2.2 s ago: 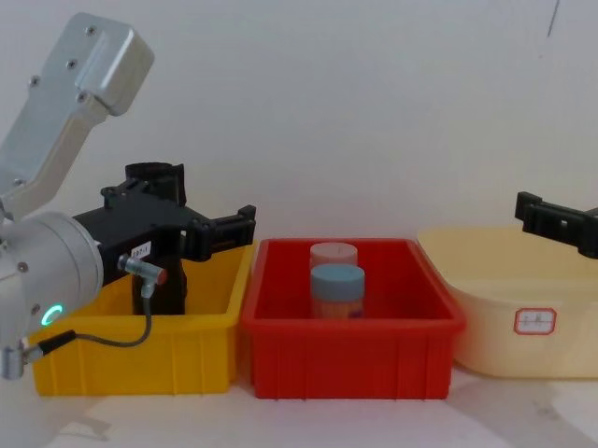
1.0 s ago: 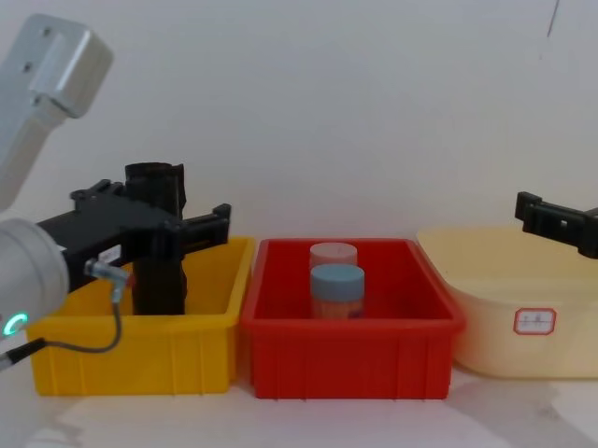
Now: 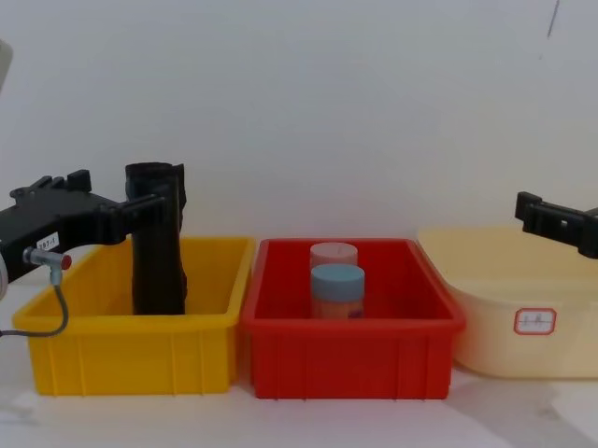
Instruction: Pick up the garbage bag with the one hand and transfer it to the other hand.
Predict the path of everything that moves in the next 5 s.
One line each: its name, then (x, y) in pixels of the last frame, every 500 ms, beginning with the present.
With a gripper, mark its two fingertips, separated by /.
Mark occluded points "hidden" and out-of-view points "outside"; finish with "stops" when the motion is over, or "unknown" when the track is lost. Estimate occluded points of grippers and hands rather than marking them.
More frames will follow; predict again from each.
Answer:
black garbage bag roll: (157, 251) (157, 251) (157, 251) (157, 251) (157, 251) (160, 250) (163, 249) (165, 248) (199, 164) (250, 111) (314, 79)
left gripper: (163, 205)/(80, 182) (159, 202)/(82, 190) (163, 203)/(91, 196) (177, 205)/(108, 197) (193, 212)/(127, 202) (191, 208)/(134, 198) (188, 205)/(140, 195) (185, 202)/(147, 191) (219, 120)/(180, 111) (269, 62)/(230, 55) (331, 20)/(291, 15)
right gripper: (524, 207)/(596, 185) (524, 207)/(596, 185) (524, 207)/(596, 185) (524, 207)/(596, 185) (524, 207)/(596, 185) (524, 207)/(596, 185) (524, 207)/(596, 185) (524, 207)/(596, 185) (524, 207)/(596, 185) (516, 206)/(595, 184) (502, 205)/(590, 183)

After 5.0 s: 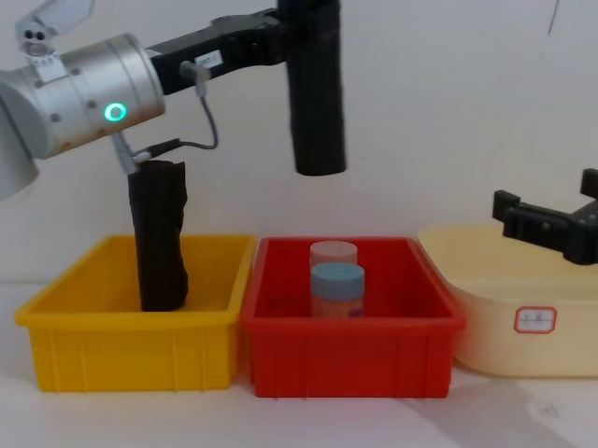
black garbage bag roll: (314, 79) (390, 77) (420, 83) (450, 90) (470, 95) (474, 97) (475, 98) (475, 98) (475, 98) (476, 96) (481, 92)
left gripper: (331, 20)/(291, 15) (403, 14)/(365, 12) (433, 18)/(395, 16) (462, 21)/(424, 20) (482, 24)/(444, 24) (486, 26)/(447, 26) stops
right gripper: (502, 205)/(590, 183) (466, 227)/(555, 192) (467, 222)/(556, 190) (468, 218)/(557, 187) (463, 217)/(551, 185) (449, 217)/(535, 181) (442, 207)/(527, 170) (444, 195)/(529, 158) (446, 183)/(528, 148) (451, 173)/(517, 147) (460, 164)/(513, 146)

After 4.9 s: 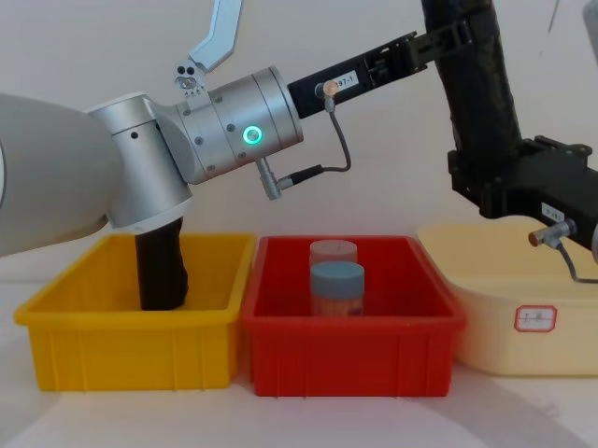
black garbage bag roll: (477, 94) (501, 84) (525, 75) (582, 208) (594, 293) hidden hidden hidden hidden hidden hidden
left gripper: (487, 26)/(448, 26) (492, 23)/(440, 33) (498, 20)/(432, 40) (499, 20)/(432, 40) (485, 23)/(421, 39) (452, 30)/(395, 38) (393, 47)/(334, 46) (324, 66)/(262, 59) (280, 75)/(214, 66) (265, 77)/(198, 66) (261, 77)/(194, 67)
right gripper: (455, 165)/(509, 147) (478, 160)/(529, 143) (502, 155)/(549, 140) (541, 170)/(590, 164) (551, 183)/(596, 180) (538, 190)/(596, 183) (509, 197)/(590, 184) (463, 208)/(543, 191) (398, 220)/(475, 202) (342, 237)/(417, 217) (319, 263)/(392, 239)

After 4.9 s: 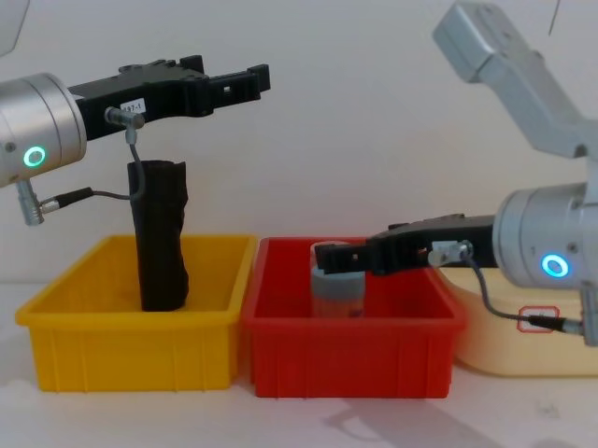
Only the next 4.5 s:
blue-lidded toothpick jar: (337, 307) (337, 307) (337, 307) (337, 307) (361, 273) (385, 240) (409, 206) (473, 192) (485, 267) (490, 268)
right gripper: (321, 259)/(395, 235) (310, 282)/(380, 256) (309, 290)/(378, 264) (312, 298)/(372, 273) (338, 260)/(390, 241) (363, 222)/(408, 209) (389, 185)/(426, 176) (459, 155)/(498, 150) (500, 157)/(542, 155) (504, 144)/(548, 142)

